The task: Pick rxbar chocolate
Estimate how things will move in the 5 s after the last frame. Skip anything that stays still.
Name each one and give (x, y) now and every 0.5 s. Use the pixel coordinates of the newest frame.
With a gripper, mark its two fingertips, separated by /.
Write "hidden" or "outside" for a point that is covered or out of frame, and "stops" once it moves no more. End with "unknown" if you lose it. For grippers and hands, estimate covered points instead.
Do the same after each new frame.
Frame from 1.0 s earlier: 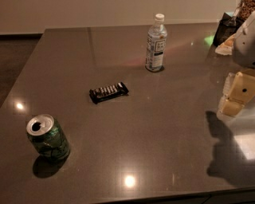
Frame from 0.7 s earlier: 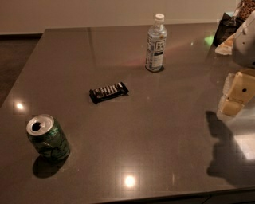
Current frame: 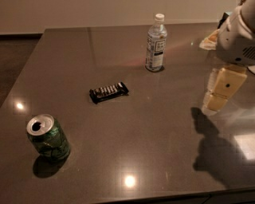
robot gripper: (208, 113)/(201, 46) (175, 103)/(168, 42) (148, 97)/(144, 45) (133, 98)/(129, 51) (122, 101)/(118, 57) (116, 104)/(111, 63) (114, 105)/(106, 67) (113, 105)/(105, 68) (113, 106)/(105, 70) (111, 105)/(104, 76) (108, 104)/(102, 82)

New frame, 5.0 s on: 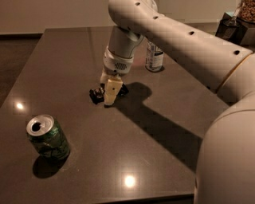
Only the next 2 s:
black chocolate snack bar: (109, 93) (110, 93) (112, 94) (113, 89) (113, 80)
robot gripper: (108, 104)/(102, 82) (108, 100)/(104, 86) (109, 100)/(106, 89) (110, 94)/(106, 84) (110, 84)/(106, 75)

